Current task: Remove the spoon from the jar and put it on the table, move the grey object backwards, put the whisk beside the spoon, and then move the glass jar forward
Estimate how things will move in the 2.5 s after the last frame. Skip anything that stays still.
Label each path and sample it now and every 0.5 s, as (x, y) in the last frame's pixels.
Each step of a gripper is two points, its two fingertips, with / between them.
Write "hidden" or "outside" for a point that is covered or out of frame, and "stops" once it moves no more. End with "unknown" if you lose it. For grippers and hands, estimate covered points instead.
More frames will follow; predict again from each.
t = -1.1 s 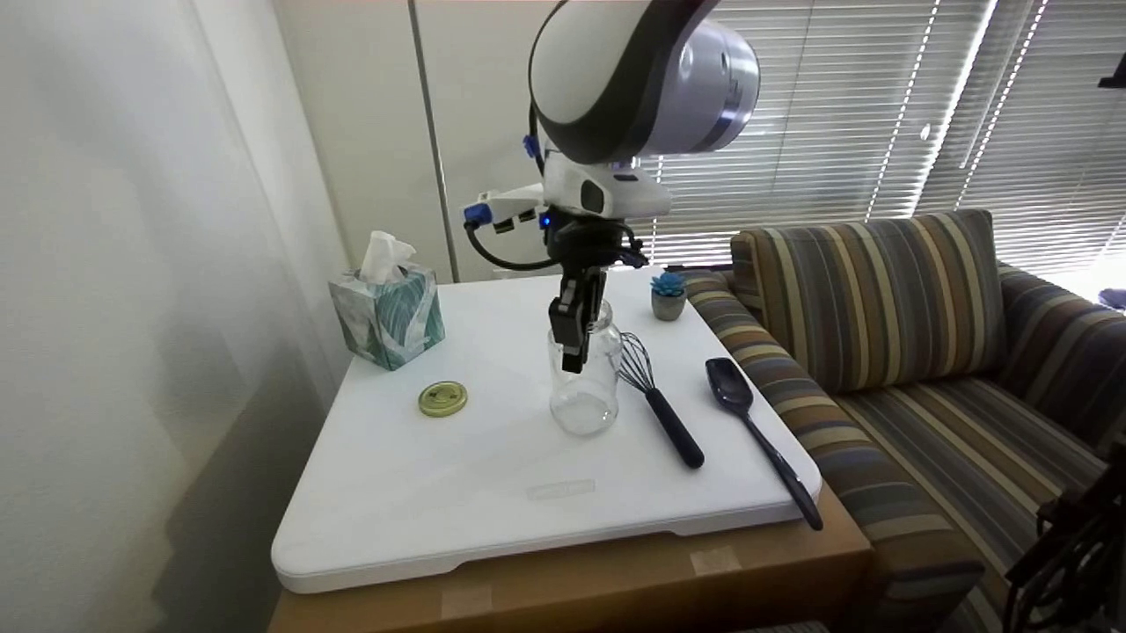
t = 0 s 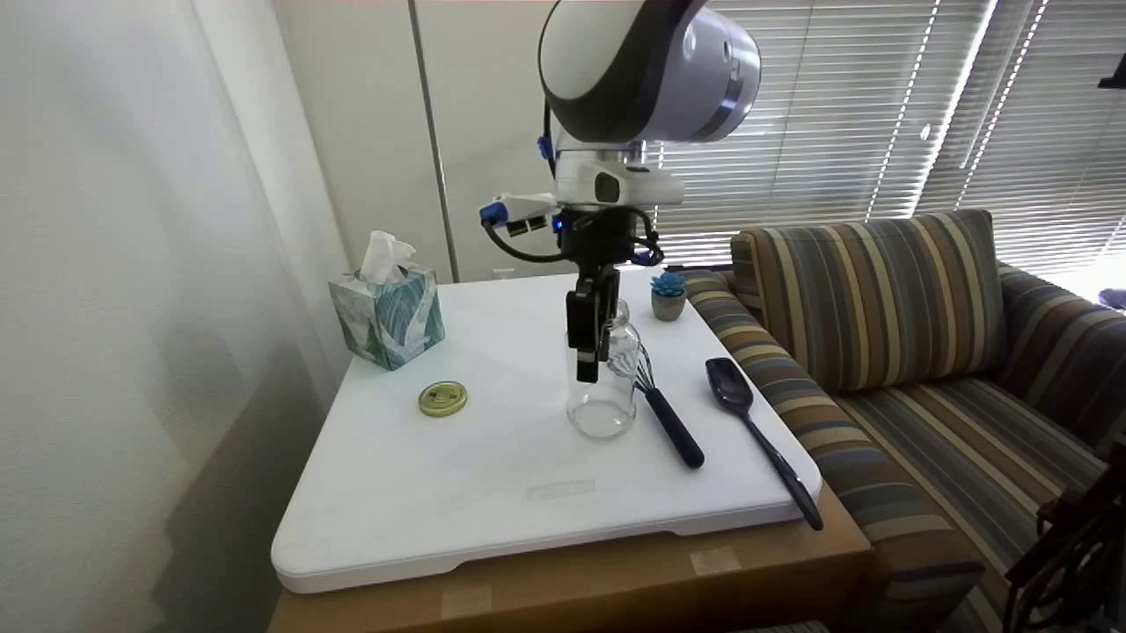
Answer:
gripper: (590, 380)/(600, 362) (585, 379)/(601, 350) (590, 366)/(602, 338) (582, 311)/(593, 284) (602, 246)/(610, 229) (614, 227)/(622, 216)

